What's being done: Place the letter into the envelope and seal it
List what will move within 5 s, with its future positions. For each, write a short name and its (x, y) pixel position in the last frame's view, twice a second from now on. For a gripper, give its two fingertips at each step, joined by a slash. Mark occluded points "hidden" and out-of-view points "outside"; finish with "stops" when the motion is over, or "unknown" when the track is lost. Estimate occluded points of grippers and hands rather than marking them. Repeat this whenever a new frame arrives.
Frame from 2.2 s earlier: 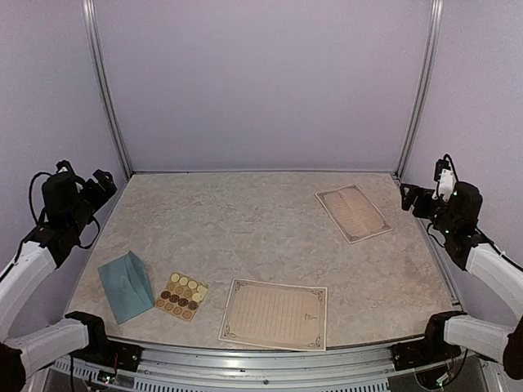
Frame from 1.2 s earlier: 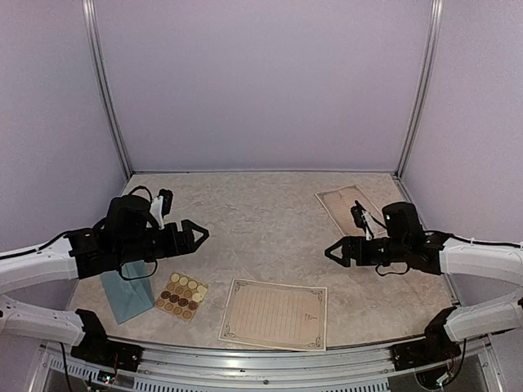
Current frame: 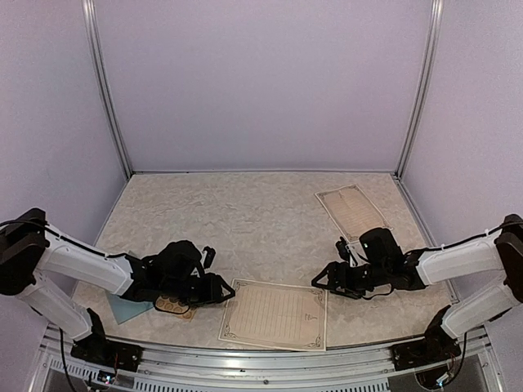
cream lined letter: (275, 314) (273, 314) (269, 316) (266, 312) (267, 307) (269, 300) (276, 305) (279, 307) (278, 304) (285, 280) (291, 243)
robot's left gripper: (223, 296)/(234, 293) (227, 298)/(235, 296) (229, 298)/(237, 296) (224, 291)/(235, 289) (240, 239)/(259, 249) (271, 245)/(281, 267) (279, 273)/(280, 279) (278, 279)/(279, 280) (278, 275)/(278, 276) (268, 251)/(273, 258) (206, 189)/(220, 187)
robot's right gripper: (312, 283)/(330, 290) (310, 285)/(324, 291) (315, 291)/(317, 292) (315, 283)/(315, 283) (305, 266)/(305, 266) (308, 258)/(308, 257) (310, 259)/(310, 259) (311, 263)/(308, 259) (311, 280)/(310, 275) (310, 269)/(310, 269) (319, 232)/(319, 232)

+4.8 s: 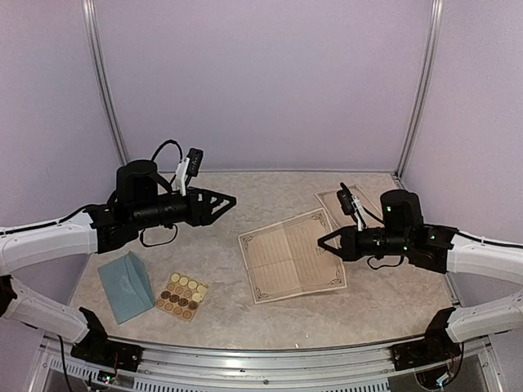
cream lined letter: (293, 256) (286, 222) (266, 224) (274, 224) (289, 224) (284, 218) (271, 205) (267, 196) (271, 199) (274, 212) (271, 232)
robot's left gripper: (223, 199)/(235, 201) (189, 199)/(204, 192) (224, 214)/(235, 217) (246, 216)/(251, 227) (264, 215)/(266, 225) (267, 221)/(267, 221) (252, 207)/(252, 207) (251, 205)/(251, 205) (242, 201)/(245, 206) (226, 183)/(235, 191) (260, 211)/(269, 226)
robot's right gripper: (319, 242)/(319, 242) (310, 219)/(310, 219) (311, 205)/(311, 205) (303, 206)/(303, 206) (301, 212)/(301, 211) (300, 210)/(300, 208) (317, 212)/(317, 203) (300, 232)/(299, 225) (299, 221)/(300, 221) (297, 223)/(297, 223) (291, 239)/(291, 239)

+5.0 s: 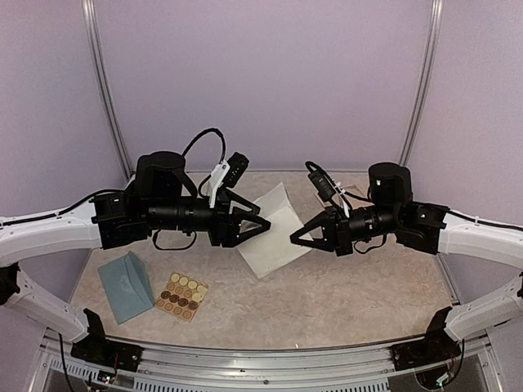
cream lined letter: (271, 231) (274, 246) (267, 230) (264, 214) (265, 204) (272, 206) (286, 216) (288, 218) (288, 220) (290, 219) (302, 215)
blue envelope: (127, 287) (127, 287) (127, 287) (127, 287) (127, 287) (127, 287) (127, 287) (126, 287) (125, 290) (129, 281) (166, 242)
robot's left gripper: (260, 211)/(269, 226) (270, 237)/(272, 241) (263, 229)/(263, 229) (254, 199)/(254, 199) (254, 200)/(254, 200) (212, 205)/(227, 202) (135, 252)/(158, 237) (127, 269)/(147, 257) (130, 272)/(144, 263) (136, 268)/(137, 267) (158, 217)/(159, 217)
robot's right gripper: (291, 239)/(291, 239) (291, 242)/(291, 241) (296, 229)/(307, 217) (285, 219)/(288, 211) (273, 206)/(272, 205) (281, 204)/(281, 204) (291, 216)/(291, 216) (292, 217)/(292, 217) (292, 219)/(292, 219) (292, 218)/(293, 218) (306, 214)/(307, 214)

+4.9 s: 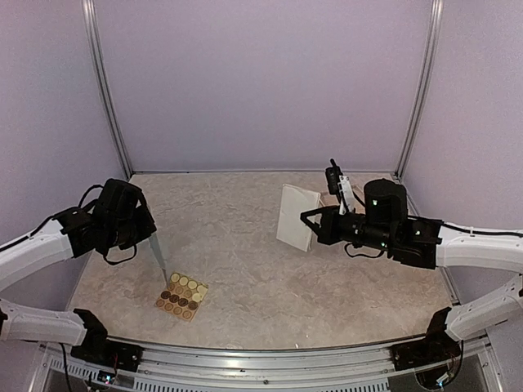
cream lined letter: (298, 217) (319, 208) (329, 209) (312, 225) (277, 242) (271, 258) (274, 269) (270, 269) (267, 268) (266, 264) (265, 262)
blue envelope: (154, 241) (217, 248) (243, 273) (245, 275) (244, 275) (245, 275) (247, 274) (249, 274) (251, 274) (258, 270) (263, 270)
robot's left gripper: (149, 225)/(149, 224) (215, 230)/(215, 229) (260, 249)/(271, 247) (230, 245)/(248, 241) (213, 247)/(228, 242) (221, 258)/(233, 255) (223, 260)/(234, 257) (226, 261)/(236, 258) (226, 261)/(236, 259) (231, 262)/(241, 259) (232, 262)/(242, 260)
robot's right gripper: (302, 216)/(302, 216) (323, 206)/(323, 206) (332, 208)/(333, 208) (318, 221)/(318, 221) (280, 238)/(281, 238) (276, 254)/(276, 254) (284, 266)/(284, 266) (278, 265)/(278, 265) (275, 266)/(275, 266) (270, 264)/(271, 264) (270, 264)/(270, 264)

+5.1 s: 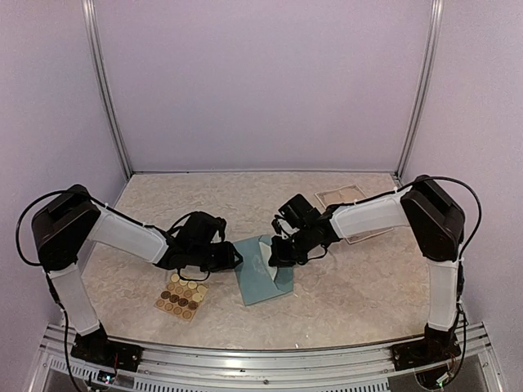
cream lined letter: (265, 262) (271, 269) (276, 272) (273, 269) (277, 269) (277, 257) (280, 226) (282, 216) (283, 217) (286, 225) (282, 231)
blue envelope: (263, 270) (267, 277) (271, 280) (273, 279) (274, 279) (274, 268) (275, 236) (273, 226) (273, 228) (269, 231) (272, 240)
robot's left gripper: (232, 262)/(242, 260) (232, 262)/(242, 260) (233, 260)/(243, 258) (236, 258)/(246, 256) (234, 259)/(245, 257) (219, 265)/(235, 259) (225, 242)/(238, 233) (237, 225)/(242, 221) (240, 219)/(240, 219) (238, 222)/(238, 222) (244, 229)/(245, 229)
robot's right gripper: (270, 264)/(270, 264) (274, 270)/(274, 270) (281, 273)/(281, 273) (278, 273)/(278, 273) (277, 272)/(278, 272) (276, 258)/(277, 258) (281, 231)/(281, 231) (282, 218)/(282, 218) (284, 220)/(284, 220) (291, 226)/(291, 226) (284, 227)/(284, 227)

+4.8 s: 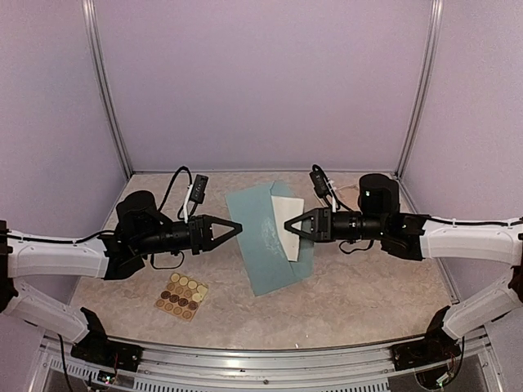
cream lined letter: (284, 229) (279, 233) (276, 234) (276, 234) (274, 239) (269, 246) (267, 248) (267, 249) (265, 250) stops
blue envelope: (271, 238) (273, 243) (273, 244) (273, 244) (274, 250) (274, 258) (275, 261) (275, 262) (274, 263) (272, 263) (270, 261)
robot's left gripper: (241, 227)/(241, 227) (250, 232)/(251, 233) (253, 233)/(253, 233) (253, 232)/(253, 233) (257, 236)/(258, 237) (264, 241)/(264, 242) (264, 242)/(264, 242) (264, 243)/(264, 243) (265, 242)/(266, 243) (266, 240)/(266, 241) (265, 237)/(265, 238)
robot's right gripper: (286, 225)/(286, 225) (281, 232)/(281, 232) (283, 229)/(285, 229) (289, 229)/(290, 229) (286, 237)/(286, 237) (278, 242)/(278, 242) (280, 241)/(281, 241) (282, 241)/(282, 241) (280, 243)/(280, 243) (278, 245)/(278, 244) (302, 227)/(314, 221)

